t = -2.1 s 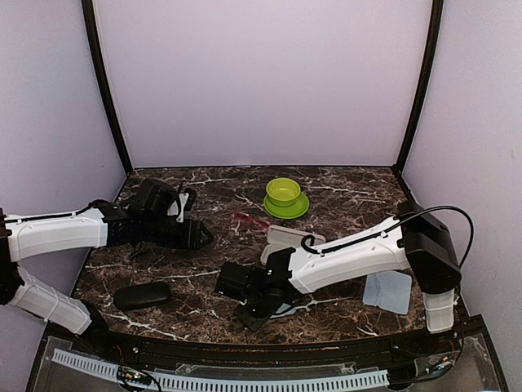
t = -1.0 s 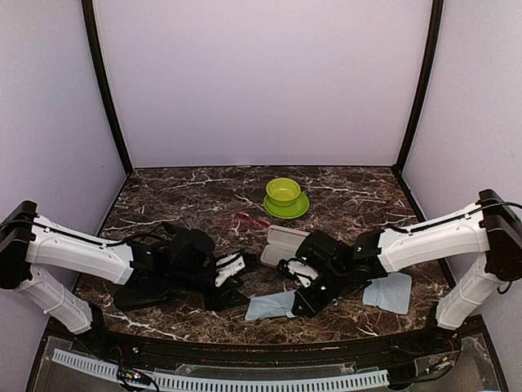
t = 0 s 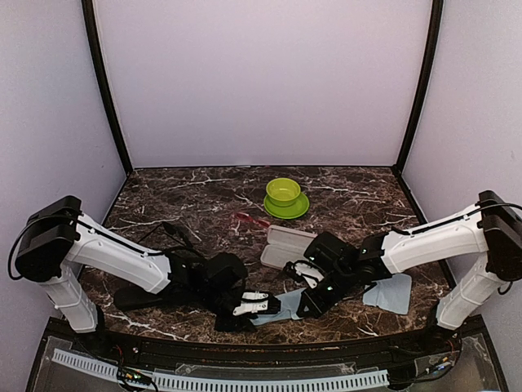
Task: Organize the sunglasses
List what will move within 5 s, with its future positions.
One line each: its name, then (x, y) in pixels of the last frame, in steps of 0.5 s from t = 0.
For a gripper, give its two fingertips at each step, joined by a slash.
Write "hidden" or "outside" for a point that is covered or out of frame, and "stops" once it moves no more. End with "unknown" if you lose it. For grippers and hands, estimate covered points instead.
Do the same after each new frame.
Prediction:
light blue cleaning cloth: (278, 307) (280, 301) (281, 295) (284, 289) (284, 294) (278, 311) (279, 307) (280, 302) stops
robot's left gripper: (256, 319)/(255, 331) (256, 324)/(256, 324) (264, 307)/(264, 307) (266, 274)/(266, 274) (260, 290)/(260, 291) (254, 296)/(255, 296) (256, 288)/(256, 289) (260, 281)/(260, 281) stops
robot's right gripper: (299, 314)/(299, 314) (300, 314)/(300, 313) (300, 301)/(301, 301) (299, 277)/(299, 276) (300, 296)/(300, 295) (299, 304)/(300, 304) (299, 293)/(299, 293) (298, 282)/(300, 282) (297, 285)/(303, 282) (297, 283)/(301, 281) (300, 281)/(301, 281)

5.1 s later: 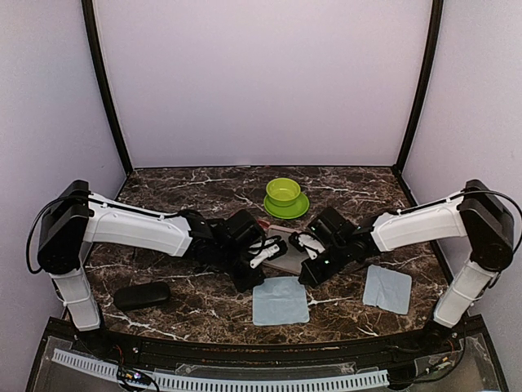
light blue cleaning cloth: (280, 301) (280, 301) (280, 301) (280, 301) (280, 301) (280, 301) (280, 301) (281, 306) (281, 310) stops
robot's left gripper: (261, 282)/(262, 282) (264, 282)/(264, 283) (263, 286)/(263, 287) (263, 287)/(263, 288) (263, 287)/(263, 288) (263, 287)/(263, 288) (262, 289)/(262, 289) (262, 298)/(263, 299) (261, 308)/(261, 308) (260, 315)/(260, 315) (260, 316)/(260, 316)
robot's right gripper: (301, 280)/(301, 280) (301, 278)/(302, 277) (302, 284)/(308, 280) (298, 284)/(307, 278) (297, 281)/(302, 276) (300, 280)/(300, 279) (301, 278)/(301, 278) (304, 289)/(304, 288) (303, 301)/(303, 301) (305, 308)/(306, 307) (307, 312)/(308, 311)

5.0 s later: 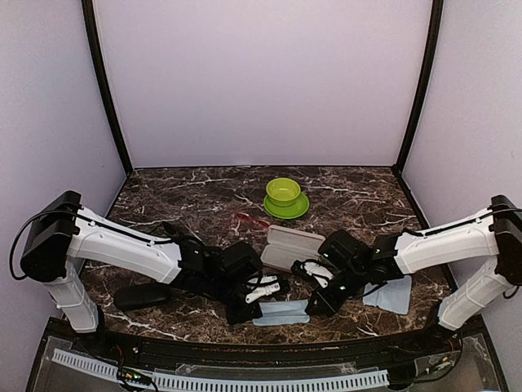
robot's left gripper: (260, 316)/(260, 316) (260, 309)/(260, 310) (259, 297)/(259, 298) (257, 289)/(257, 289) (259, 303)/(259, 304) (259, 309)/(259, 310) (257, 314)/(258, 314) (258, 314)/(260, 320) (258, 308)/(263, 323) (252, 289)/(260, 299) (253, 300)/(258, 306)
robot's right gripper: (307, 312)/(308, 311) (306, 308)/(306, 308) (303, 296)/(304, 296) (303, 287)/(303, 286) (306, 295)/(306, 295) (306, 305)/(307, 305) (306, 309)/(306, 308) (305, 311)/(308, 309) (306, 308)/(313, 302) (305, 300)/(313, 295) (304, 302)/(310, 298)

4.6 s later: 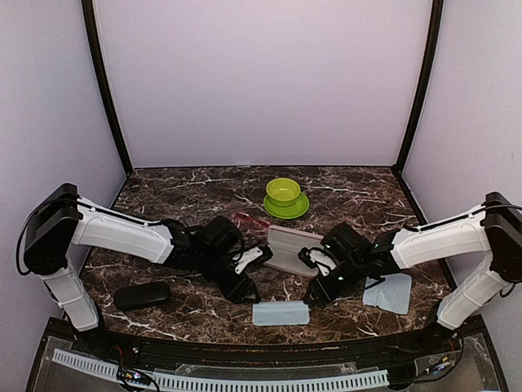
light blue cleaning cloth: (281, 313) (281, 313) (281, 313) (281, 313) (281, 313) (281, 313) (283, 295) (286, 276) (288, 260) stops
robot's left gripper: (252, 292)/(259, 301) (253, 301)/(258, 306) (255, 299)/(259, 305) (256, 300)/(259, 304) (257, 302)/(258, 303) (257, 302)/(258, 303) (267, 274)/(267, 274) (269, 250)/(270, 251) (270, 244)/(271, 244) (271, 248)/(271, 248) (271, 248)/(271, 249)
robot's right gripper: (305, 300)/(313, 296) (303, 302)/(310, 299) (303, 302)/(308, 299) (304, 301)/(308, 299) (304, 301)/(307, 299) (305, 300)/(305, 300) (309, 281)/(309, 281) (309, 260)/(309, 259) (312, 257)/(313, 257) stops

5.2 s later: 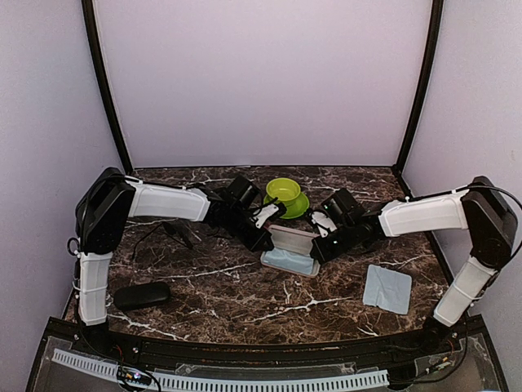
robot's left gripper: (271, 248)/(272, 248) (272, 248)/(273, 248) (274, 248)/(274, 248) (275, 248)/(275, 249) (275, 249)/(275, 249) (274, 249)/(276, 250) (270, 250)/(277, 256) (269, 255)/(278, 263) (272, 257)/(280, 266) (274, 257)/(282, 265) (280, 260)/(288, 267)
robot's right gripper: (312, 255)/(313, 254) (313, 255)/(314, 254) (313, 254)/(314, 254) (313, 254)/(314, 254) (314, 255)/(315, 254) (313, 255)/(315, 254) (309, 254)/(314, 252) (302, 266)/(306, 264) (302, 271)/(305, 270) (300, 273)/(305, 270) (297, 276)/(304, 273)

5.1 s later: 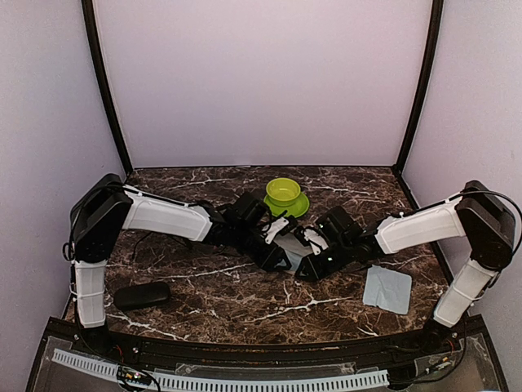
translucent pink sunglasses: hidden (250, 224) (250, 224) hidden (250, 224) (250, 224) (250, 224) (250, 224) (250, 224) (254, 220) (263, 214)
robot's left gripper: (282, 261)/(289, 268) (283, 266)/(290, 272) (284, 266)/(292, 272) (276, 256)/(285, 263) (222, 220)/(239, 227) (188, 227)/(205, 230) (213, 221)/(226, 225) (225, 227)/(230, 229) (228, 227)/(229, 228) (222, 212)/(224, 213) (244, 216)/(245, 216)
robot's right gripper: (296, 276)/(303, 273) (297, 277)/(304, 274) (299, 275)/(306, 271) (303, 265)/(312, 262) (298, 249)/(315, 243) (285, 238)/(304, 230) (287, 238)/(305, 229) (289, 241)/(308, 233) (290, 245)/(308, 237) (284, 239)/(305, 230) (278, 218)/(300, 213)

